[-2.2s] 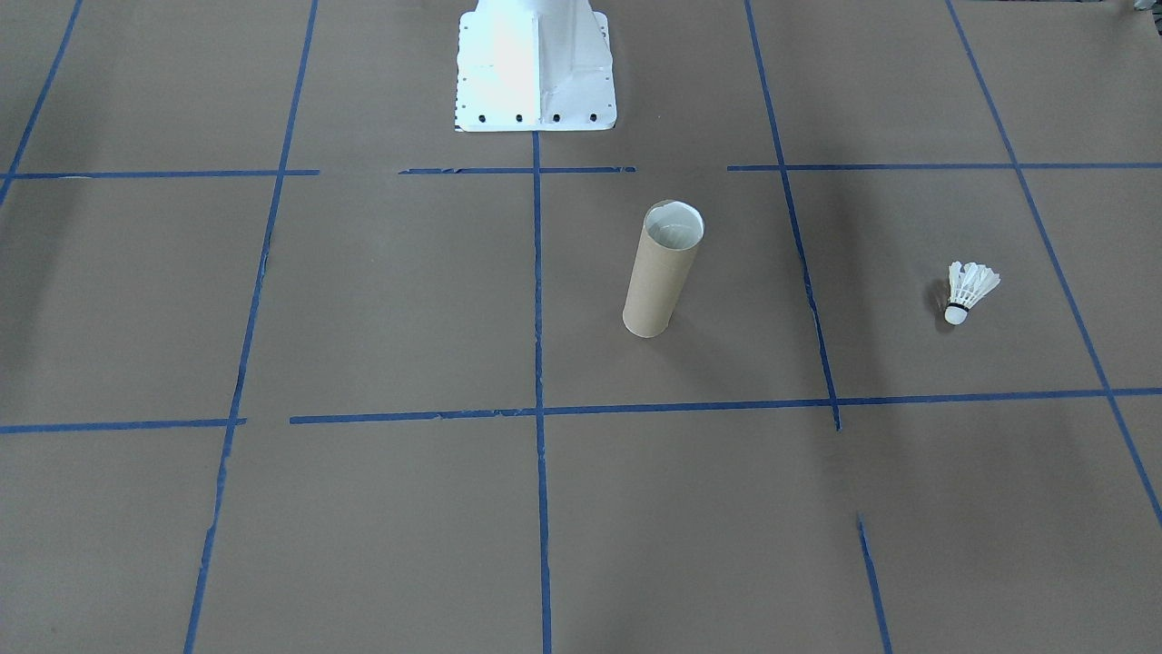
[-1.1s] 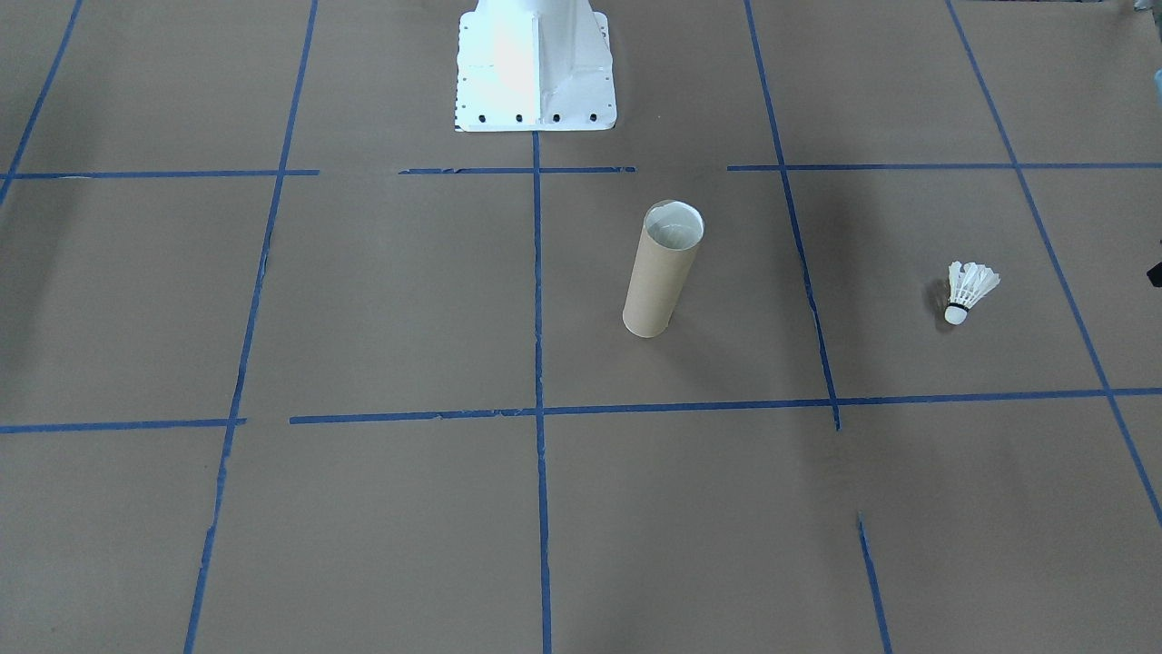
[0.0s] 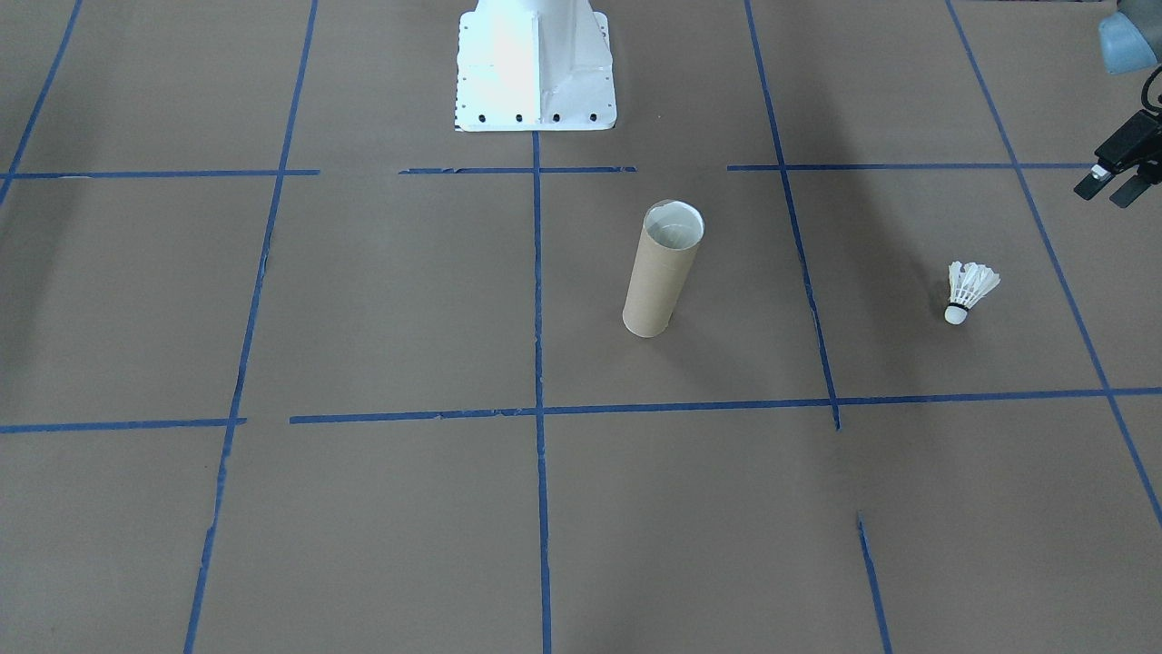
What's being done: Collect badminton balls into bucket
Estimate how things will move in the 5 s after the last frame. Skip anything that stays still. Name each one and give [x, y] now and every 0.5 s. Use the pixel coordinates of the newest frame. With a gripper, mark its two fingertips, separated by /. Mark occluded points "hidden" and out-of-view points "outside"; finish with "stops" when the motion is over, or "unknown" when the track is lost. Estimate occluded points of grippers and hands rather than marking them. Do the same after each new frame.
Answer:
white feather shuttlecock: [968, 291] [968, 291] [968, 291] [968, 291] [968, 291] [969, 292] [954, 267] [932, 234] [911, 207] [865, 178] [786, 136]
black two-finger gripper: [1080, 194]/[1118, 203] [1039, 217]/[1068, 218] [999, 240]/[1019, 232] [984, 266]/[1000, 260] [970, 290]/[983, 284] [964, 296]/[974, 291] [947, 272]/[955, 267] [926, 238]/[934, 234] [903, 209]/[911, 207] [851, 179]/[860, 176] [765, 137]/[774, 135]

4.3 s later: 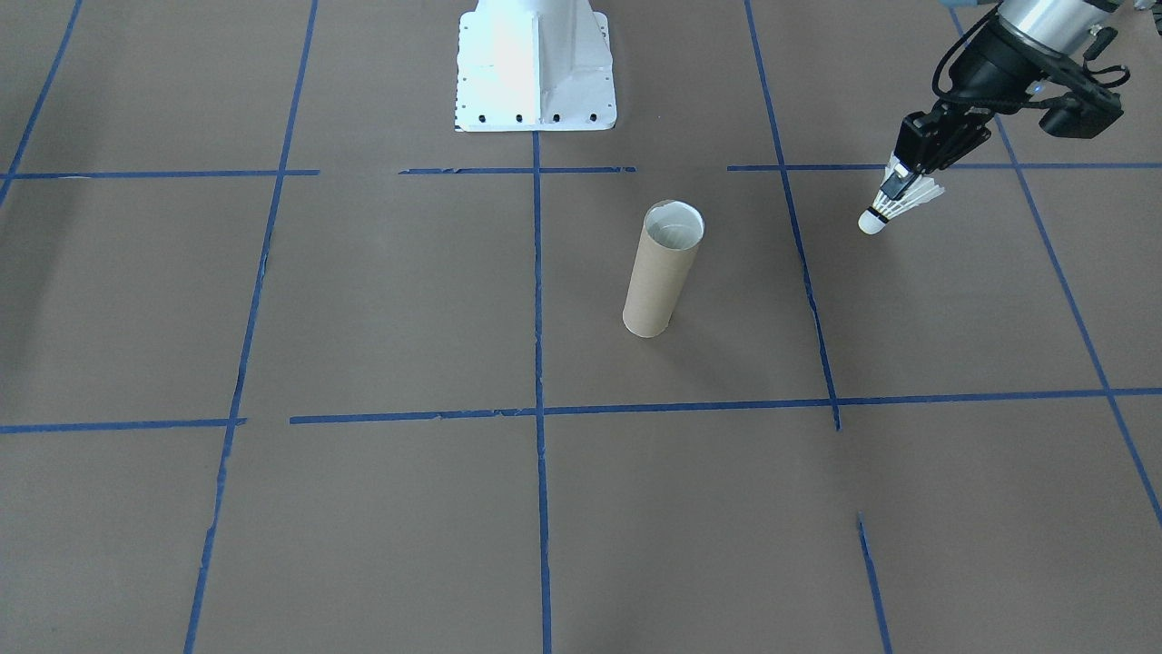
white feather shuttlecock: [899, 196] [820, 154] [741, 112] [723, 130] [722, 164] [715, 192] [696, 207] [677, 222] stops
black two-finger gripper: [888, 196]/[897, 194] [802, 155]/[811, 153] [715, 114]/[725, 111] [694, 133]/[703, 129] [691, 168]/[700, 164] [682, 193]/[697, 190] [660, 195]/[698, 194] [638, 198]/[699, 197] [691, 199]/[776, 207] [768, 204]/[873, 222] [888, 234]/[989, 257]

